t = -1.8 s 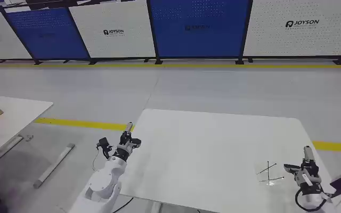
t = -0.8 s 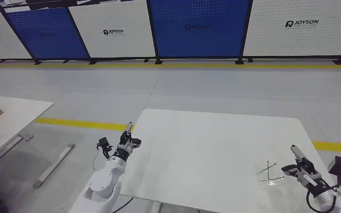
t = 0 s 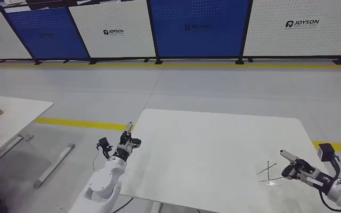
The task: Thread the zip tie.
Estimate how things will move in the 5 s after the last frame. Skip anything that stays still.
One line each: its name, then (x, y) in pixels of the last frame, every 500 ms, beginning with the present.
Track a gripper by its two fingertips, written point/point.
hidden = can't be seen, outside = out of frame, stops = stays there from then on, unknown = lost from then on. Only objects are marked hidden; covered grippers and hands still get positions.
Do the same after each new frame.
robot's right gripper: (282, 151)/(283, 170) (279, 159)/(284, 172) (269, 161)/(279, 174) (276, 166)/(285, 176) (283, 166)/(294, 178) (277, 166)/(292, 179) (273, 166)/(289, 180) (273, 167)/(289, 181) (275, 168)/(292, 182) (277, 171)/(287, 180) (279, 174)/(284, 178)

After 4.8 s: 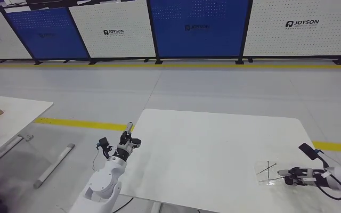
black zip tie: (272, 179) (271, 179) (272, 178) (274, 177) (275, 176) (274, 174) (270, 169) (268, 167) (257, 157) (249, 154) (243, 152)
robot's right gripper: (278, 172)/(286, 179) (281, 176)/(281, 176) (283, 175)/(283, 175) (288, 173)/(288, 173) (288, 173)/(288, 173) (288, 173)/(288, 173) (281, 164)/(281, 164) (280, 163)/(280, 163) (268, 153)/(268, 153) (258, 151)/(258, 151) (253, 147)/(254, 147)

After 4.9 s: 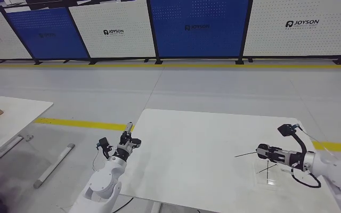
black zip tie: (247, 154) (228, 145) (227, 145) (224, 140) (218, 141) (214, 142) (215, 143) (211, 144) stops
robot's left gripper: (137, 139)/(130, 122) (137, 139)/(130, 122) (137, 139)/(130, 122) (137, 139)/(130, 122) (137, 139)/(130, 122) (137, 139)/(130, 122) (137, 139)/(130, 122) (137, 139)/(130, 122) (141, 128)/(134, 110) (151, 131)/(153, 113) (160, 145)/(164, 125)
robot's right gripper: (256, 150)/(256, 150) (235, 141)/(236, 141) (234, 141)/(234, 141) (230, 136)/(231, 136) (223, 137)/(224, 137) (219, 138)/(220, 137) (220, 140)/(220, 140) (218, 141)/(218, 141) (216, 139)/(216, 139) (216, 139)/(216, 139) (214, 142)/(214, 142)

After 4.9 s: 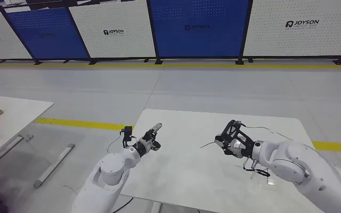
black zip tie: (210, 143) (209, 144) (207, 146) (205, 148) (205, 148) (205, 148) (205, 148) (205, 148) (201, 146) (197, 143) (193, 140)
robot's left gripper: (157, 142)/(161, 122) (168, 151)/(171, 129) (178, 158)/(178, 132) (187, 163)/(185, 134) (195, 157)/(191, 127) (199, 162)/(196, 132) (202, 156)/(201, 140) (203, 149)/(203, 148) (203, 148)/(203, 148) (195, 138)/(195, 138) (194, 138)/(194, 138)
robot's right gripper: (215, 140)/(215, 140) (211, 144)/(212, 144) (208, 145)/(208, 145) (206, 147)/(206, 147) (206, 147)/(206, 147) (206, 147)/(206, 147) (206, 147)/(206, 147) (206, 147)/(206, 147) (205, 147)/(205, 147) (209, 155)/(225, 132) (210, 155)/(226, 137)

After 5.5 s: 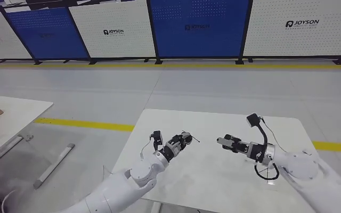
black zip tie: (191, 136) (192, 138) (194, 139) (196, 140) (198, 140) (200, 141) (200, 141) (200, 141) (203, 144) (206, 149) (205, 150)
robot's left gripper: (190, 132)/(190, 132) (190, 134)/(190, 134) (193, 136)/(193, 135) (195, 136)/(195, 136) (196, 136)/(196, 136) (199, 137)/(199, 137) (198, 138)/(198, 137) (200, 141)/(199, 135) (196, 150)/(194, 130) (196, 155)/(197, 135) (197, 158)/(199, 138)
robot's right gripper: (218, 140)/(223, 141) (217, 141)/(219, 146) (215, 138)/(213, 150) (213, 138)/(212, 151) (212, 138)/(209, 153) (209, 140)/(207, 153) (205, 143)/(205, 148) (206, 145)/(206, 145) (209, 148)/(209, 148) (211, 151)/(211, 151) (209, 154)/(209, 154)

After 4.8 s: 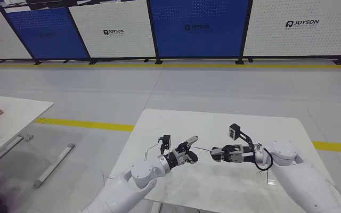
black zip tie: (205, 150) (204, 150) (204, 150) (204, 150) (203, 150) (202, 151) (198, 148) (195, 141) (192, 134) (191, 133) (190, 129)
robot's left gripper: (196, 155)/(197, 135) (198, 157)/(198, 136) (202, 158)/(201, 138) (204, 151)/(204, 144) (205, 149)/(205, 144) (205, 148)/(205, 147) (199, 143)/(199, 143) (197, 141)/(197, 141) (192, 129)/(192, 128) stops
robot's right gripper: (210, 152)/(210, 153) (209, 153)/(209, 154) (209, 153)/(209, 154) (209, 153)/(209, 154) (209, 153)/(209, 154) (209, 151)/(209, 154) (226, 138)/(223, 158) stops

